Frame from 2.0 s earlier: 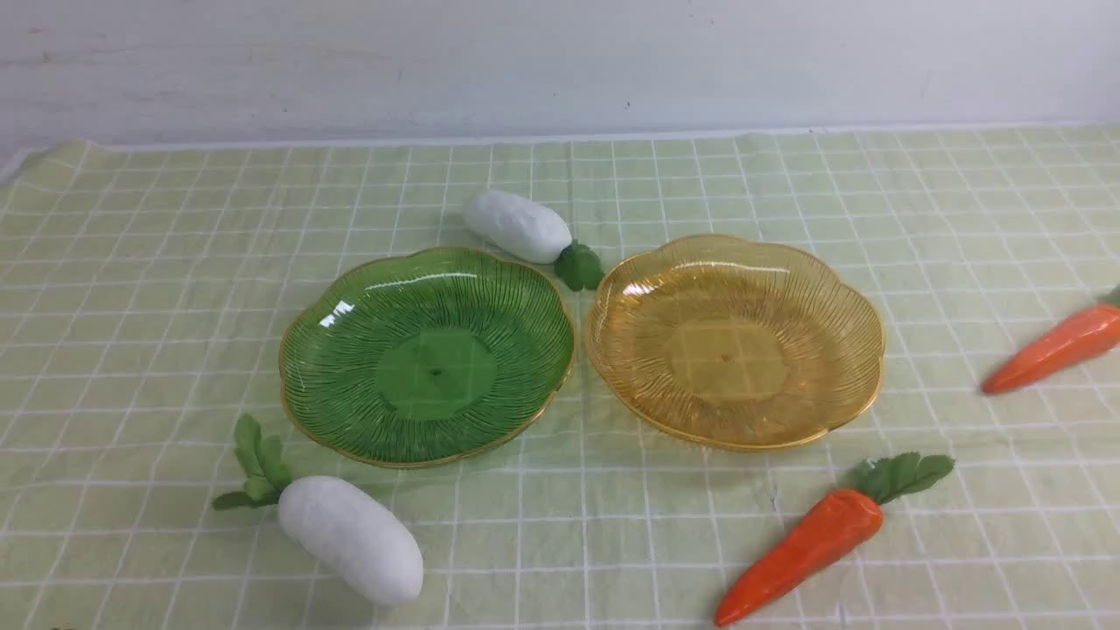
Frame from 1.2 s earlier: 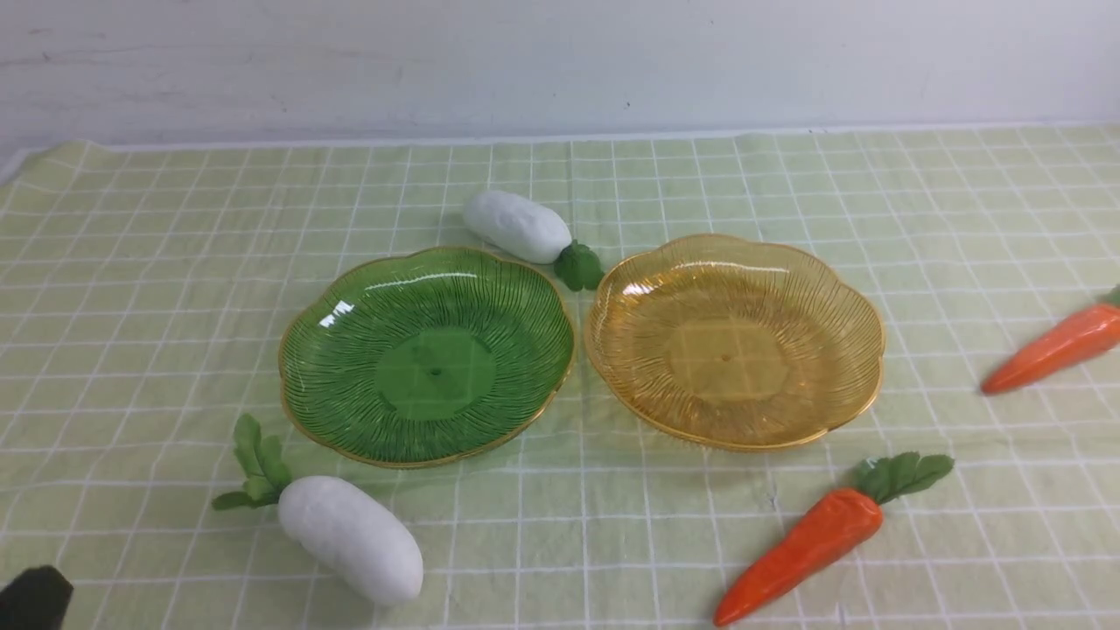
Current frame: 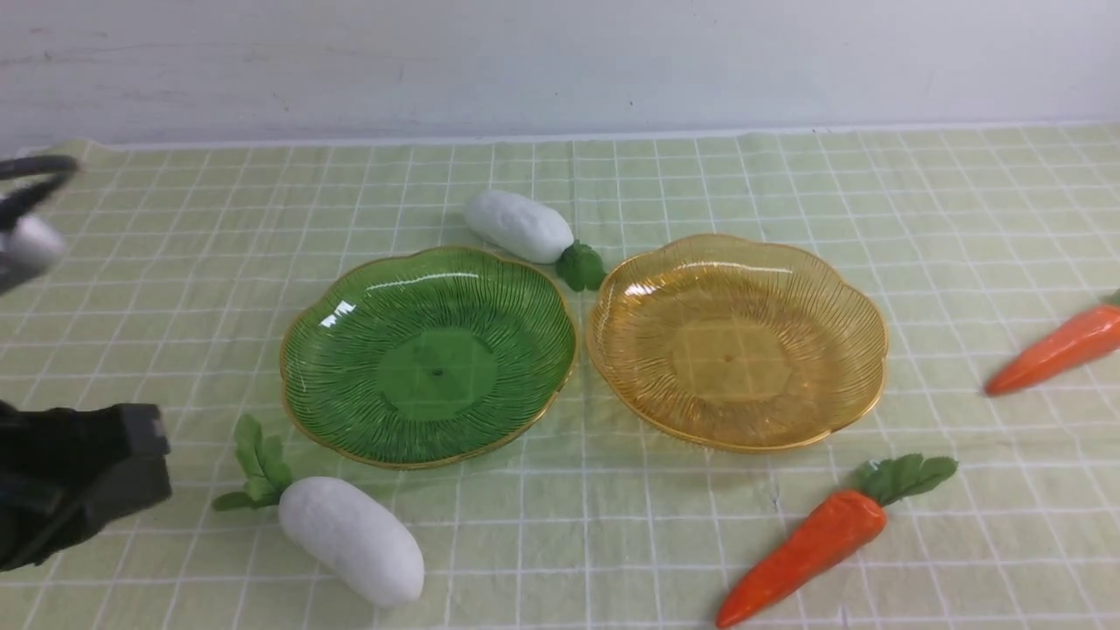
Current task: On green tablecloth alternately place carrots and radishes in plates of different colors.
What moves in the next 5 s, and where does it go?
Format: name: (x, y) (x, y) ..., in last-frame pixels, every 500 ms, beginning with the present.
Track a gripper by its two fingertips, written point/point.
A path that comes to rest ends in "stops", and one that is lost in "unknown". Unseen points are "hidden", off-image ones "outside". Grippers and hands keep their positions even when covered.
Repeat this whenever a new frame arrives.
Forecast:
white radish: (333, 523) (333, 523) (333, 523) (334, 527) (298, 523) (324, 327) (389, 279) (446, 350) (435, 349) (424, 349) (414, 348)
orange carrot: (828, 535) (828, 535) (828, 535) (828, 535) (828, 535) (828, 535) (830, 536) (831, 526) (802, 461) (774, 395) (750, 343)
robot's left gripper: (149, 471)/(149, 471) (240, 526)/(240, 525) (287, 542)/(361, 493) (308, 570)/(383, 512) (268, 628)/(339, 594) (310, 319)/(371, 314) (370, 299)/(420, 304) (391, 302)/(441, 306) (421, 140)/(421, 140) (442, 157)/(471, 147) (479, 208)/(530, 180)
robot's right gripper: outside (1064, 511)/(1064, 511) (1009, 504)/(1009, 504) (1010, 503)/(1010, 503) (1012, 494)/(1012, 494) (990, 467)/(992, 468) (840, 522)/(901, 535) (806, 521)/(876, 539) (832, 366)/(880, 374) (789, 274)/(831, 282) (775, 332)/(852, 340)

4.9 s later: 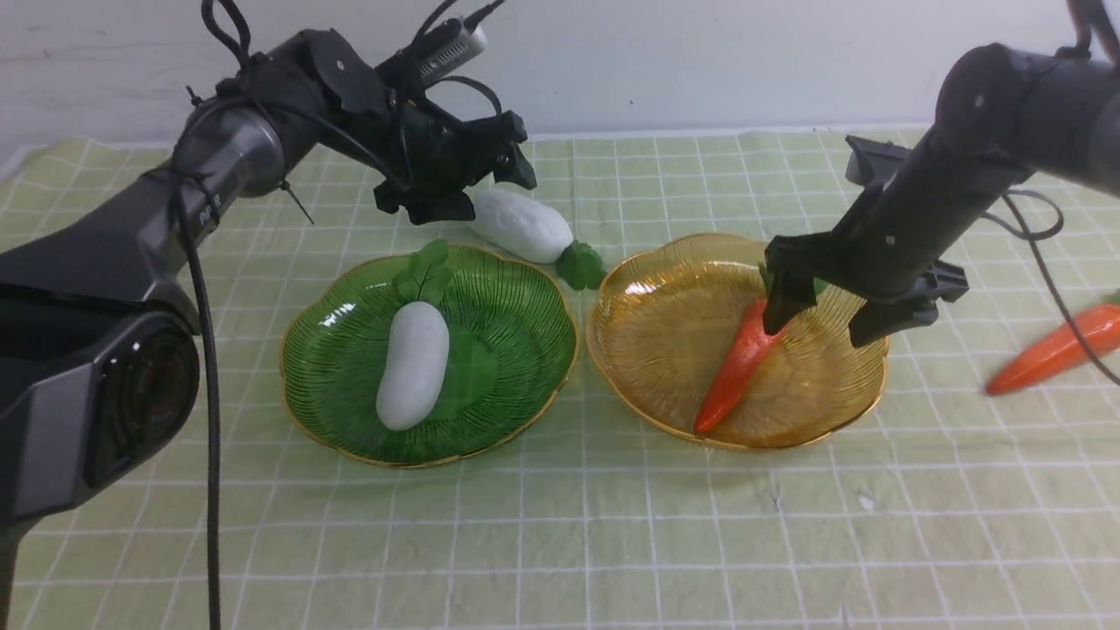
white radish: (415, 348) (410, 348) (407, 342) (392, 337) (377, 350) stops
white radish: (530, 234) (533, 236) (537, 231) (544, 226) (554, 227) (554, 227) (553, 227) (553, 227) (556, 226) (517, 188) (475, 147)
green plate: (429, 357) (429, 355) (426, 349) (412, 345) (403, 357) stops
robot's left gripper: (478, 206)/(530, 179) (488, 225)/(534, 193) (489, 220)/(532, 186) (495, 218)/(534, 182) (522, 214)/(523, 213) (526, 167)/(527, 167) (537, 171)/(588, 180) (520, 195)/(576, 198) (537, 215)/(582, 209) (550, 218)/(584, 213) (508, 121)/(549, 128)
robot's right gripper: (773, 328)/(848, 338) (779, 341)/(855, 346) (782, 343)/(853, 347) (783, 344)/(853, 348) (783, 347)/(854, 350) (785, 352)/(855, 353) (785, 352)/(855, 353) (785, 352)/(855, 353) (785, 352)/(855, 352) (786, 356)/(856, 357) (789, 340)/(859, 338)

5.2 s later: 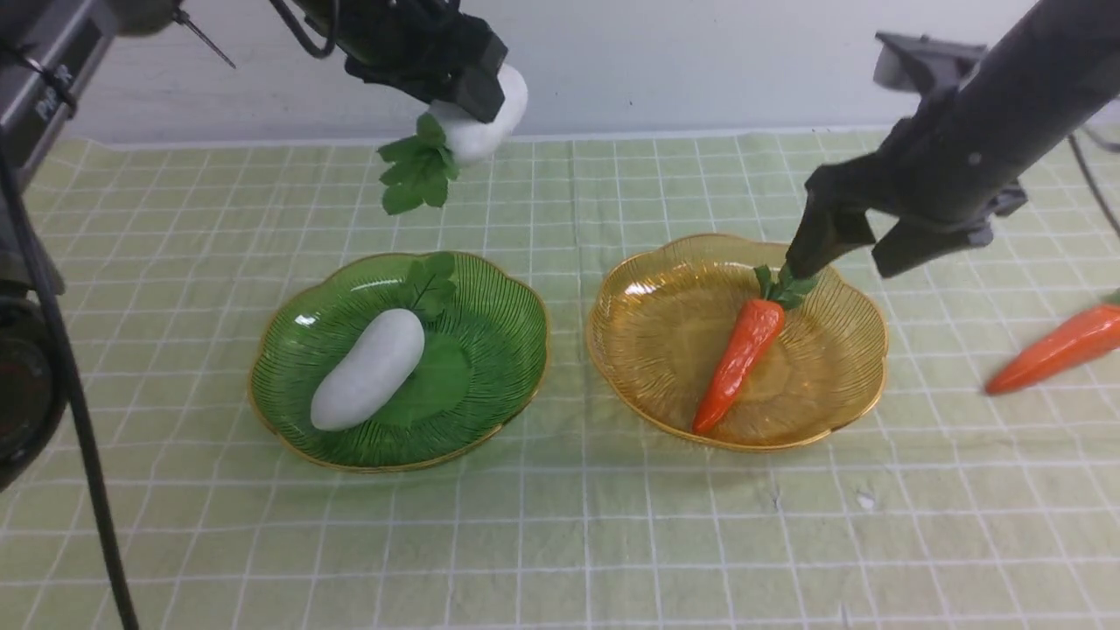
white radish: (378, 353) (360, 353) (339, 350) stops
white radish: (459, 131) (422, 241) (407, 370) stops
orange carrot: (1073, 341) (1073, 341) (1073, 341) (1073, 341) (1073, 341) (1076, 342) (978, 296) (812, 251) (684, 323) (695, 327) (695, 327)
robot's left gripper: (450, 100)/(495, 112) (349, 294)/(399, 305) (402, 323)/(444, 337) (389, 263)/(431, 274) (332, 276)/(332, 276) (298, 323)/(298, 323) (298, 323)/(298, 323) (331, 325)/(331, 325) (331, 325)/(331, 325) (312, 333)/(312, 333) (323, 358)/(323, 358)
robot's right gripper: (798, 276)/(871, 275) (891, 120)/(981, 116) (910, 113)/(1004, 107) (1113, 159)/outside outside (1066, 319)/outside (1075, 294)/(1112, 312) (759, 242)/(792, 252) (679, 246)/(740, 256) outside outside

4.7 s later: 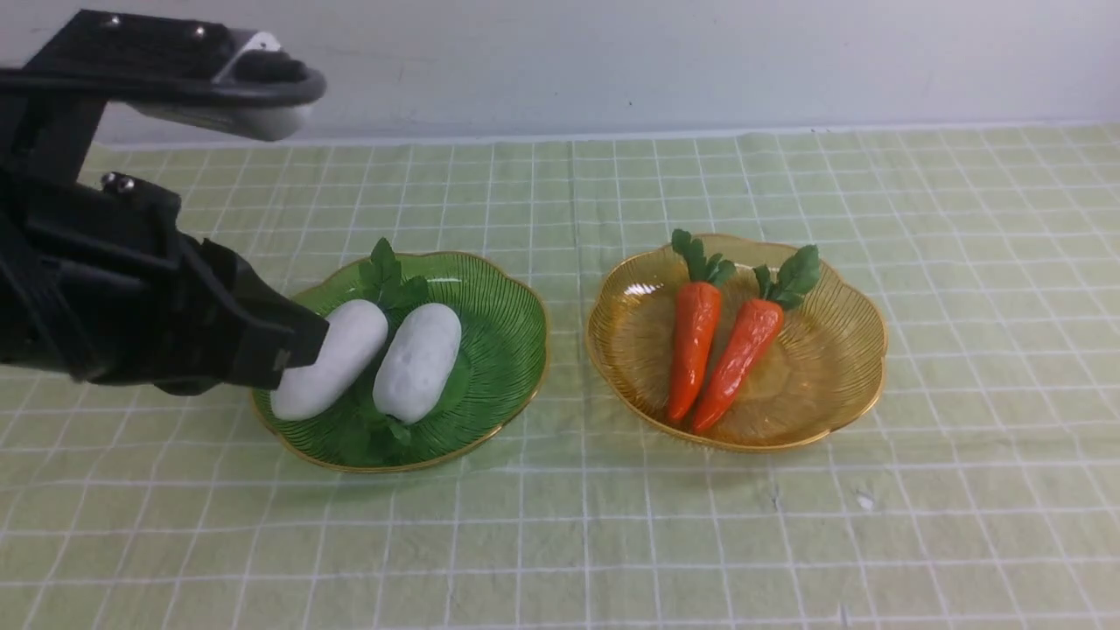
robot's left gripper: (309, 334)/(309, 334) (295, 394)/(295, 394) (52, 423)/(52, 423) (12, 420)/(12, 420) outside outside outside stops

